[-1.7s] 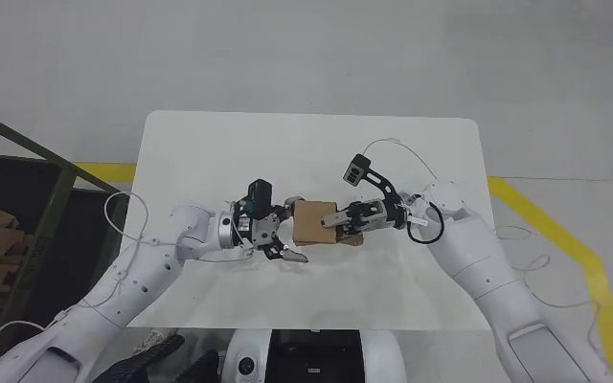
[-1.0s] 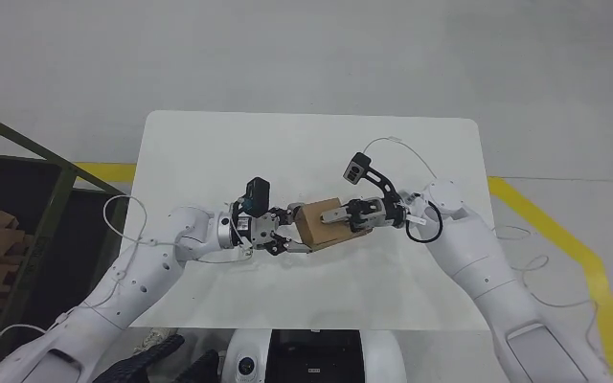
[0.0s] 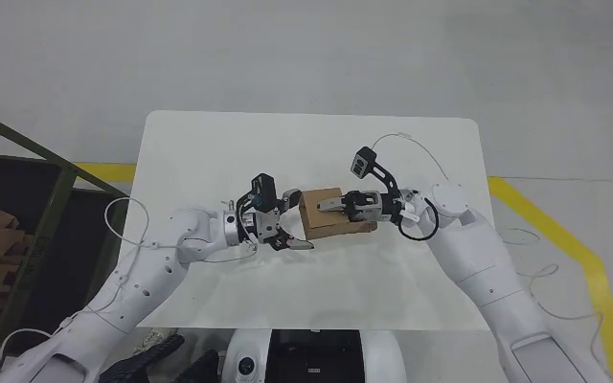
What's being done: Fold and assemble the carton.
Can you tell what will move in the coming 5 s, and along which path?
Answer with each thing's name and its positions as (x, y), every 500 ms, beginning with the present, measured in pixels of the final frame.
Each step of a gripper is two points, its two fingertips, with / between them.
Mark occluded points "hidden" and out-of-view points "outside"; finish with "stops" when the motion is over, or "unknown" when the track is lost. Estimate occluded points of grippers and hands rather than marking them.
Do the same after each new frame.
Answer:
brown cardboard carton: (329, 214) (329, 212) (328, 210) (326, 208) (318, 200) (306, 198) (308, 205) (310, 212) (310, 221) stops
robot's left gripper: (301, 194)/(313, 249) (303, 193)/(317, 248) (309, 199)/(319, 232) (306, 198)/(316, 230) (295, 191)/(306, 221) (283, 187)/(293, 220) (287, 192)/(295, 227) (293, 198)/(300, 235) (294, 208)/(299, 245) (289, 206)/(294, 244) (289, 206)/(294, 244)
robot's right gripper: (317, 207)/(317, 207) (314, 205)/(314, 206) (312, 205)/(312, 205) (327, 186)/(321, 211) (354, 170)/(344, 199) (352, 213)/(348, 220) (332, 222)/(332, 222) (319, 216)/(319, 216) (326, 221)/(326, 221) (353, 212)/(353, 212) (340, 200)/(340, 201)

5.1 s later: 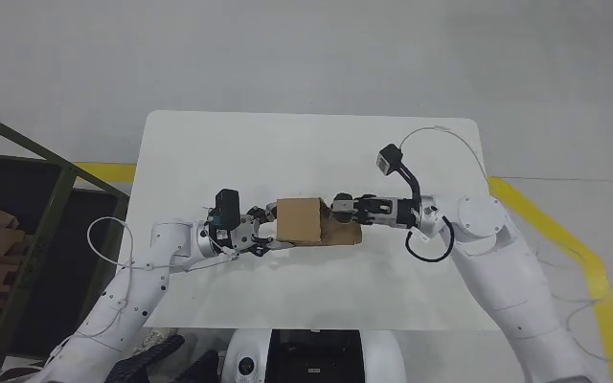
brown cardboard carton: (309, 223) (309, 223) (309, 223) (309, 222) (306, 222) (305, 222) (304, 222) (303, 221) (301, 221) (297, 221) (294, 221)
robot's right gripper: (331, 206)/(331, 206) (323, 207)/(323, 207) (367, 232)/(367, 232) (342, 228)/(342, 228) (333, 222)/(333, 222) (336, 216)/(335, 223) (332, 216)/(333, 222) (325, 213)/(328, 218) (318, 213)/(321, 218) (316, 217)/(320, 221) (310, 221)/(314, 225)

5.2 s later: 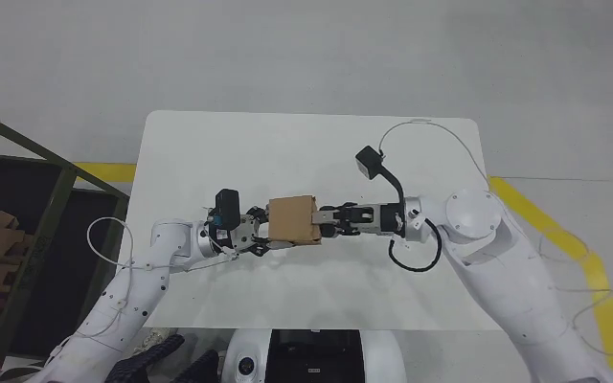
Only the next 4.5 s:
brown cardboard carton: (293, 220) (292, 221) (292, 221) (297, 218) (302, 215) stops
robot's left gripper: (289, 206)/(294, 244) (289, 206)/(294, 244) (289, 206)/(294, 244) (289, 206)/(294, 244) (287, 204)/(295, 238) (291, 199)/(299, 230) (280, 183)/(294, 234) (218, 131)/(252, 170) (183, 120)/(223, 145) (175, 121)/(216, 145)
robot's right gripper: (310, 217)/(316, 221) (319, 230)/(321, 232) (309, 231)/(311, 232) (332, 218)/(334, 220) (354, 218)/(355, 221) (357, 226)/(358, 228) (347, 217)/(347, 221) (372, 165)/(379, 166) (405, 156)/(442, 150) (412, 155)/(454, 148)

